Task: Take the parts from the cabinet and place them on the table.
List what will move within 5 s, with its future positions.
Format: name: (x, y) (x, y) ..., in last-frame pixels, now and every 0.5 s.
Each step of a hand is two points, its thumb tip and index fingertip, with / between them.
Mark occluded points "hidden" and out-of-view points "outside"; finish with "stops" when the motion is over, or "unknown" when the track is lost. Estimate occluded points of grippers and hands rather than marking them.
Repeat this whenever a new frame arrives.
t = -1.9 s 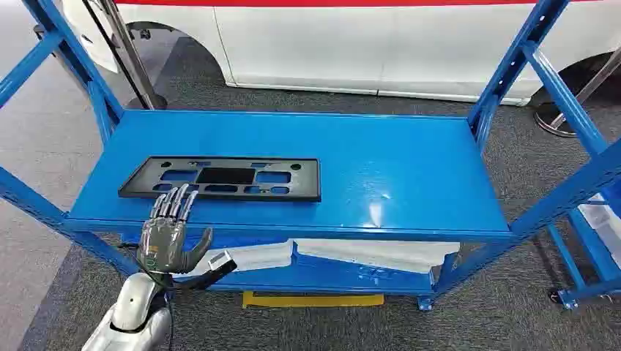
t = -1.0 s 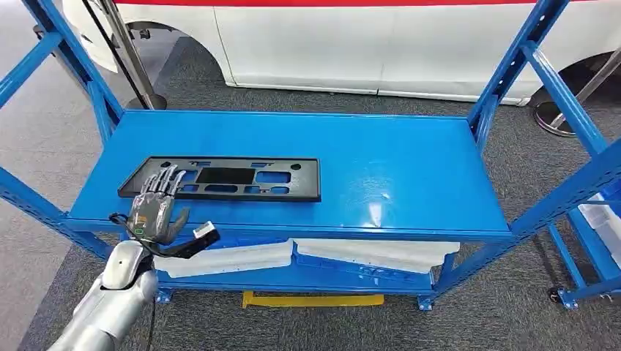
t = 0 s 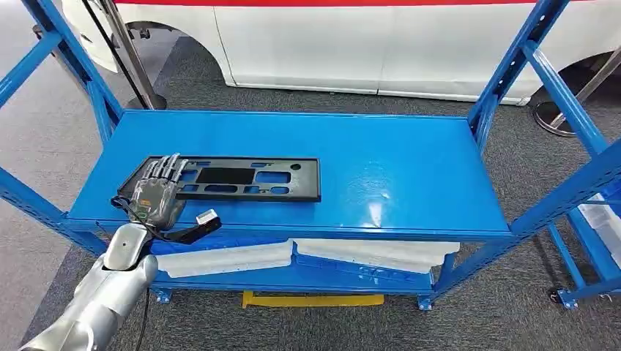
black license plate holder: (224, 178) (224, 178) (224, 178) (221, 186) (217, 192) (216, 193) (218, 192) (228, 190) (238, 197) (242, 214) (240, 247)
left robot hand: (183, 201)/(187, 160) (181, 203)/(181, 166) (180, 204)/(180, 169) (178, 204)/(176, 178) (176, 206)/(174, 185) (176, 207)/(174, 185) (175, 207)/(176, 187) (183, 208)/(184, 186) (187, 212)/(190, 190) (183, 225)/(187, 203) (168, 261)/(174, 233)

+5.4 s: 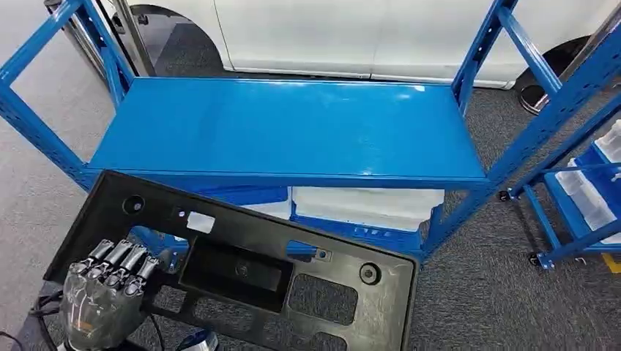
black license plate holder: (238, 273) (237, 273) (236, 272) (234, 273) (218, 271) (204, 269) (186, 266) (180, 254) (195, 258) (202, 265) (215, 270)
left robot hand: (155, 289)/(163, 258) (155, 290)/(162, 260) (155, 290)/(161, 262) (153, 292)/(159, 266) (139, 293)/(145, 268) (126, 291)/(133, 266) (109, 286)/(117, 263) (107, 275)/(115, 254) (126, 278)/(134, 256) (132, 282)/(139, 262) (145, 285)/(153, 264)

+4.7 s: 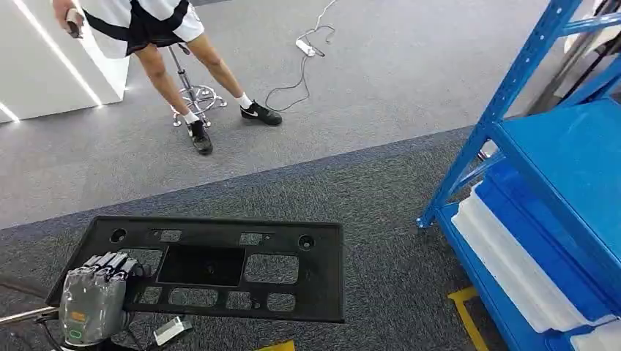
black license plate holder: (205, 268) (222, 271) (230, 270) (231, 267) (230, 265) (229, 263) (232, 254) (235, 246) (240, 245) (247, 250) (254, 254)
left robot hand: (134, 284)/(142, 264) (152, 285)/(160, 264) (161, 283)/(169, 262) (161, 280)/(169, 260) (160, 279)/(168, 258) (159, 277)/(167, 256) (159, 273)/(165, 252) (158, 268)/(164, 248) (160, 266)/(166, 246) (163, 265)/(170, 245) (166, 264)/(174, 244)

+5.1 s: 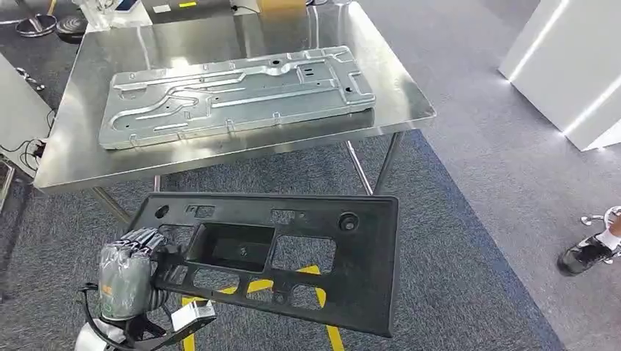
black license plate holder: (255, 255) (256, 255) (257, 256) (264, 224) (265, 198) (243, 198) (222, 199) (210, 192) (204, 181) (133, 66) (167, 69)
left robot hand: (167, 264)/(175, 243) (167, 263)/(175, 242) (167, 262)/(175, 241) (177, 246)/(181, 225) (179, 231)/(181, 207) (149, 215)/(154, 185) (120, 200)/(127, 164) (101, 196)/(108, 157) (87, 199)/(94, 159) (89, 109)/(73, 75) (135, 100)/(127, 73)

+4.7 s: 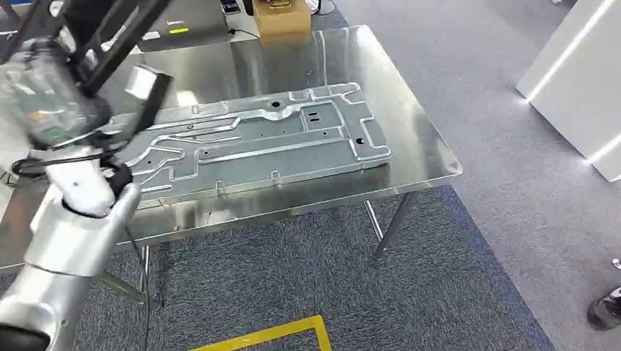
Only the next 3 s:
black license plate holder: (105, 19) (209, 102) (196, 111) (202, 132) (208, 149) (223, 138) (235, 134)
left robot hand: (89, 74)/(64, 41) (166, 118)/(170, 95) (157, 123)/(160, 102) (165, 144)/(165, 125) (173, 161)/(170, 143) (200, 152)/(193, 112) (205, 142)/(194, 99)

